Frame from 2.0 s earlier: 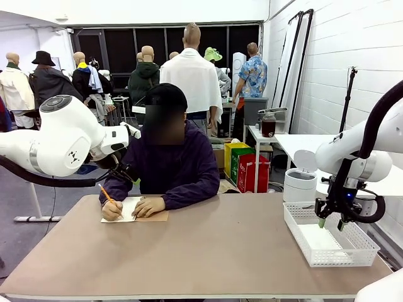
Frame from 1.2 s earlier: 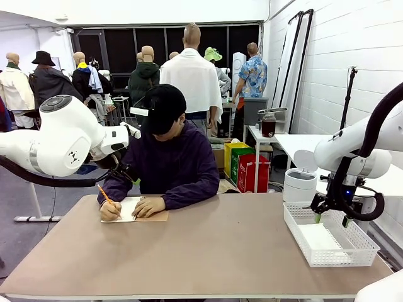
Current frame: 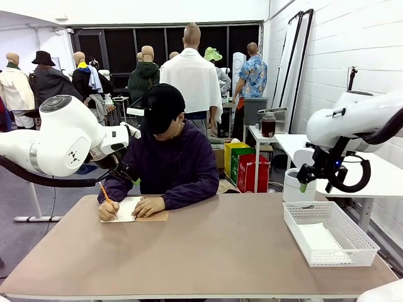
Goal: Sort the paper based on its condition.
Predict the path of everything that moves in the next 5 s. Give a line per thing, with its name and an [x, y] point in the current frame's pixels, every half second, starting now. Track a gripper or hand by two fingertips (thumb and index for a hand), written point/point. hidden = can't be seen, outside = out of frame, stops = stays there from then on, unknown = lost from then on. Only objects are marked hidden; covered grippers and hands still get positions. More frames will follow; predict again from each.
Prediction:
orange pencil: [109, 201] [103, 203] [103, 203] [103, 202] [102, 201] [101, 202] [99, 202] [101, 201] [127, 195] [151, 194] [169, 202]
hand on the left: [117, 209]/[115, 215] [111, 209]/[109, 215] [111, 209]/[109, 215] [111, 209]/[109, 215] [110, 209]/[106, 214] [107, 208]/[104, 214] [105, 208]/[101, 214] [105, 206]/[101, 212] [124, 196]/[121, 201] [146, 192]/[143, 196] [145, 201]/[140, 207]
hand on the right: [140, 199]/[132, 215] [140, 199]/[132, 215] [140, 199]/[132, 215] [140, 199]/[132, 215] [140, 199]/[132, 215] [141, 199]/[132, 215] [141, 199]/[132, 215] [141, 199]/[132, 215] [143, 194]/[141, 204] [154, 190]/[155, 196] [169, 197]/[172, 202]
robot's right gripper: [325, 192]/[302, 190] [305, 182]/[287, 187] [304, 182]/[286, 187] [284, 168]/[268, 174] [271, 160]/[257, 169] stops

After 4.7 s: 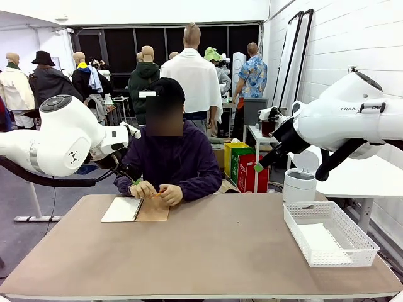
orange pencil: [159, 194] [176, 207] [183, 211] stops
white notebook sheet: [123, 209] [123, 209] [124, 209] [124, 207] [126, 205] [128, 205] [132, 203] [136, 193] [144, 186] [147, 183] [151, 181]
hand on the left: [154, 192]/[150, 196] [138, 206]/[134, 214] [132, 210]/[129, 219] [134, 209]/[130, 217] [135, 209]/[130, 217] [140, 208]/[132, 217] [148, 200]/[142, 208] [159, 190]/[154, 198] [165, 178]/[163, 185] [157, 174]/[156, 180] [151, 172]/[150, 177]
hand on the right: [161, 189]/[161, 196] [175, 202]/[179, 206] [174, 205]/[179, 209] [160, 199]/[162, 207] [149, 201]/[149, 213] [146, 205]/[145, 217] [147, 207]/[144, 215] [148, 207]/[144, 215] [148, 207]/[144, 215] [153, 187]/[147, 198] [157, 172]/[151, 184]

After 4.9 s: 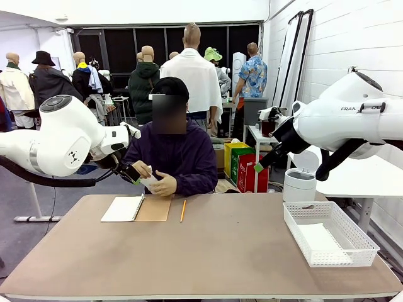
white notebook sheet: [150, 181] [154, 181] [159, 181] [161, 180] [157, 176] [159, 176] [161, 172] [161, 173] [161, 178] [177, 199] [191, 222]
hand on the left: [151, 171]/[150, 176] [152, 174]/[153, 179] [154, 176]/[155, 182] [154, 176]/[157, 183] [154, 173]/[158, 179] [156, 171]/[162, 180] [157, 166]/[164, 176] [159, 160]/[166, 171] [160, 160]/[154, 167] [157, 171]/[150, 178] [154, 182]/[149, 189]
hand on the right: [156, 172]/[150, 184] [158, 173]/[155, 182] [160, 175]/[159, 180] [160, 174]/[159, 178] [156, 170]/[153, 174] [157, 170]/[151, 177] [158, 160]/[154, 165] [160, 163]/[155, 169] [161, 172]/[157, 177] [174, 192]/[176, 199] [185, 205]/[194, 212]

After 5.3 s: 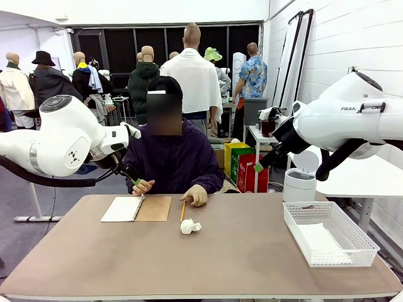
orange pencil: [183, 211] [183, 210] [181, 207] [149, 182] [121, 194] [117, 200] stops
hand on the left: [154, 181]/[149, 187] [152, 182]/[149, 188] [150, 182]/[148, 188] [154, 182]/[149, 186] [129, 200]/[127, 205] [128, 209]/[126, 214] [130, 210]/[127, 215] [129, 210]/[126, 215] [127, 209]/[124, 214] stops
hand on the right: [181, 199]/[192, 203] [180, 203]/[189, 204] [181, 201]/[187, 203] [154, 174]/[154, 179] [141, 190]/[138, 198] [137, 198]/[131, 209] [140, 198]/[132, 211] stops
robot's right gripper: [271, 160]/[257, 169] [271, 160]/[257, 169] [271, 160]/[257, 169] [248, 163]/[235, 175] [224, 176]/[214, 192] [224, 176]/[214, 191] [220, 183]/[210, 199] [204, 200]/[197, 216] [201, 205]/[195, 221] [201, 204]/[195, 221] [195, 209]/[189, 224]

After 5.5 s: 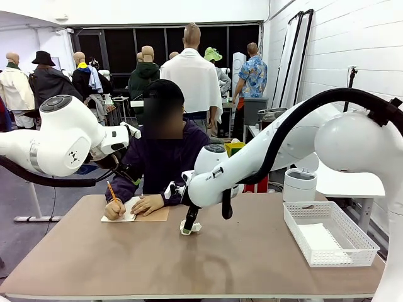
orange pencil: [116, 200] [114, 200] [113, 200] [112, 200] [111, 200] [109, 200] [106, 201] [103, 202] stops
white notebook sheet: [190, 227] [190, 227] [190, 227] [191, 226] [193, 225] [227, 201] [264, 189] [260, 189] [271, 177] [284, 171] [293, 170]
hand on the left: [123, 209]/[121, 214] [122, 209]/[119, 214] [120, 209]/[117, 214] [119, 209]/[116, 214] [118, 209]/[115, 214] [117, 209]/[113, 214] [113, 209]/[110, 214] [110, 209]/[106, 214] [109, 210]/[105, 214] [107, 210]/[103, 215] [105, 210]/[101, 214]
robot's right gripper: [192, 214]/[186, 229] [194, 216]/[187, 230] [193, 219]/[186, 232] [191, 223]/[187, 231] [191, 225]/[190, 227] [224, 203]/[223, 204] [260, 189]/[259, 189] [256, 190]/[255, 191] [268, 179]/[266, 179] [285, 169]/[284, 169] [296, 170]/[295, 170]

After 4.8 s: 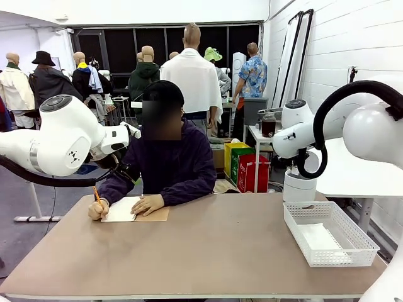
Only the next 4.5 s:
orange pencil: [100, 203] [99, 203] [122, 194] [150, 192] [180, 207] stops
white notebook sheet: [292, 169] [296, 171] [297, 173] [297, 173] [298, 174] hidden hidden hidden hidden hidden
white notebook sheet: [123, 209] [123, 209] [123, 209] [123, 209] [123, 209] [124, 208] [127, 205] [127, 205] [134, 199] [140, 192]
hand on the left: [106, 210]/[102, 215] [105, 209]/[101, 214] [120, 198]/[117, 206] [137, 190]/[133, 195] [130, 207]/[126, 216] [133, 206]/[130, 215] [136, 207]/[130, 215] [139, 207]/[129, 215] [150, 197]/[143, 204] [159, 187]/[154, 196]
hand on the right: [140, 198]/[131, 212] [140, 198]/[131, 212] [142, 190]/[137, 200] [152, 192]/[155, 196] [177, 206]/[182, 208] [173, 206]/[177, 209] [152, 201]/[151, 209] [144, 208]/[141, 214] [146, 208]/[143, 217] [147, 208]/[144, 217]
robot's right gripper: [293, 170]/[292, 170] [300, 171]/[298, 171] [302, 172]/[300, 172] [302, 172]/[299, 172] [308, 170]/[294, 170] [310, 168]/[290, 168] [308, 165]/[288, 165] stops

